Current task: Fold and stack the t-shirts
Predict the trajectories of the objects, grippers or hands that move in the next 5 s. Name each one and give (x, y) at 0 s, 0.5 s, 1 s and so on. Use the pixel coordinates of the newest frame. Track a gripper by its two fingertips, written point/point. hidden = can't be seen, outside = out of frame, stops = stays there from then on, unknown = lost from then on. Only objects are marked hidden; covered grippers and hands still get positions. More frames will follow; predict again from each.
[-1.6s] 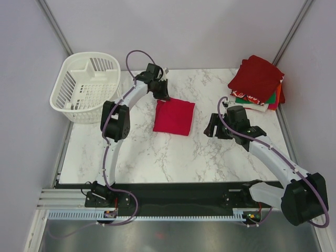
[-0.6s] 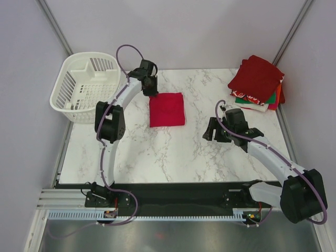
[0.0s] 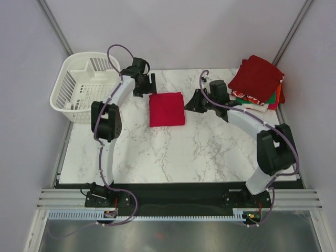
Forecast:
folded crimson t-shirt: (167, 110) (168, 109) (169, 108) (169, 108) (169, 108) (167, 108) (177, 96) (197, 73) (256, 59) (267, 70) (263, 51)
robot's left gripper: (144, 96)/(156, 94) (160, 116)/(164, 115) (156, 127)/(162, 126) (148, 121)/(161, 119) (130, 142)/(144, 141) (126, 142)/(140, 141) (125, 141)/(139, 140) (125, 141)/(139, 141) (126, 142)/(139, 141) (125, 141)/(139, 141) (123, 140)/(136, 139)
robot's right gripper: (185, 108)/(187, 109) (174, 97)/(174, 97) (173, 91)/(179, 94) (184, 82)/(193, 85) (182, 95)/(191, 99) (175, 100)/(178, 101) (178, 97)/(178, 97) (198, 62)/(198, 62) (262, 44)/(262, 44) (268, 76)/(268, 76) (274, 43)/(274, 43)

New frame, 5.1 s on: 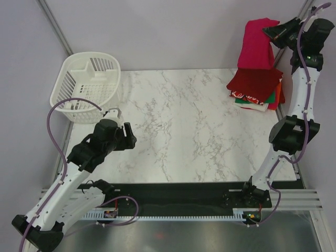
folded crimson t-shirt: (258, 45) (258, 63) (260, 74) (262, 73) (262, 73) (261, 73) (258, 73) (259, 73) (260, 73) (261, 73) (263, 73)
robot's right gripper: (264, 31)/(264, 31) (276, 62)/(276, 62) (267, 72)/(271, 81) (282, 84)/(289, 95) (287, 49)/(288, 49) (270, 70)/(270, 70) (257, 52)/(263, 59) (274, 41)/(281, 47) (275, 59)/(280, 64) (283, 71)/(290, 77) (300, 49)/(313, 61)

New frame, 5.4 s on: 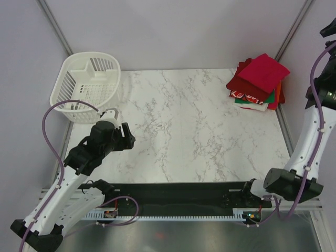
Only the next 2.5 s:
robot's left gripper: (120, 139)/(134, 138) (121, 139)/(134, 138) (120, 139)/(134, 138) (113, 125)/(131, 125) (114, 127)/(130, 128) (113, 121)/(129, 122)
robot's right gripper: outside (267, 93)/(277, 106) (246, 102)/(260, 112) (237, 113)/(253, 121) (234, 116)/(249, 123) (233, 119)/(249, 126)

